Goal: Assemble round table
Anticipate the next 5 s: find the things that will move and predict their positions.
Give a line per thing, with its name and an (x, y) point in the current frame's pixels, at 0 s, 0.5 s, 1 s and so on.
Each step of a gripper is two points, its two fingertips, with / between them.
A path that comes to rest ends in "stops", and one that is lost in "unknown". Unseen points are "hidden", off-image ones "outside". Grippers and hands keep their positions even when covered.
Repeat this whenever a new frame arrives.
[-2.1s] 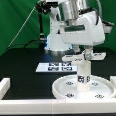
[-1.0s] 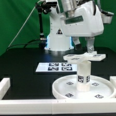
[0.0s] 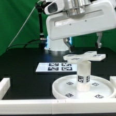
white cross-shaped table base: (84, 57) (84, 57) (84, 57) (84, 57) (84, 57) (84, 57) (84, 57) (84, 57) (84, 57) (83, 58) (82, 58)
gripper: (75, 51)/(96, 48) (78, 51)/(98, 46) (79, 52)/(95, 46) (81, 52)/(91, 46) (85, 52)/(87, 47) (87, 53)/(81, 49) (86, 56)/(79, 52) (86, 59)/(80, 54) (85, 61)/(81, 56) (84, 61)/(81, 57) (79, 61)/(85, 57)

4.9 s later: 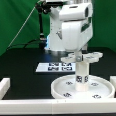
white cross-shaped table base: (82, 58) (81, 58) (82, 58) (83, 58) (84, 59) stops
gripper: (80, 61)/(84, 57) (78, 61)/(86, 57) (74, 60)/(88, 58) (76, 60)/(91, 58) (78, 60)/(90, 59) (80, 59)/(88, 60) (83, 58)/(85, 60) (84, 58)/(84, 60) (84, 48)/(87, 49) (82, 49)/(95, 48) (81, 52)/(101, 49)

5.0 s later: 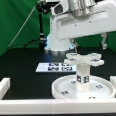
gripper: (81, 52)/(101, 49) (83, 54)/(105, 50) (86, 57)/(103, 51) (87, 57)/(95, 50) (88, 58)/(89, 51) (86, 59)/(85, 52) (84, 62)/(84, 55) (83, 62)/(83, 57) (82, 62)/(83, 57) (80, 62)/(88, 58) (78, 62)/(89, 58)

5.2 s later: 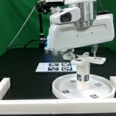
gripper: (77, 61)/(90, 58) (77, 61)/(91, 59) (77, 60)/(91, 60) (79, 60)/(89, 61) (81, 60)/(87, 61) (79, 57)/(89, 58) (78, 56)/(92, 56) (77, 56)/(99, 54) (77, 57)/(99, 53) (81, 58)/(97, 53) (82, 59)/(91, 54)

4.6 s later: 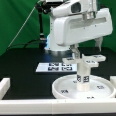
gripper: (81, 58)/(96, 53) (83, 60)/(90, 54) (80, 62)/(87, 56) (81, 63)/(87, 58) (81, 62)/(87, 58) (78, 62)/(90, 59) (77, 62)/(91, 59) (77, 61)/(91, 60) (78, 60)/(90, 60) (80, 60)/(89, 60) (83, 59)/(87, 61)

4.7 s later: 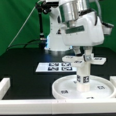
gripper: (81, 60)/(87, 61) (84, 59)/(86, 61) (87, 50)/(91, 51) (85, 51)/(95, 51) (85, 52)/(103, 50) (82, 52)/(104, 50) (83, 51)/(102, 47) (87, 50)/(98, 46) (87, 49)/(91, 47) (88, 53)/(85, 50) (86, 60)/(84, 55)

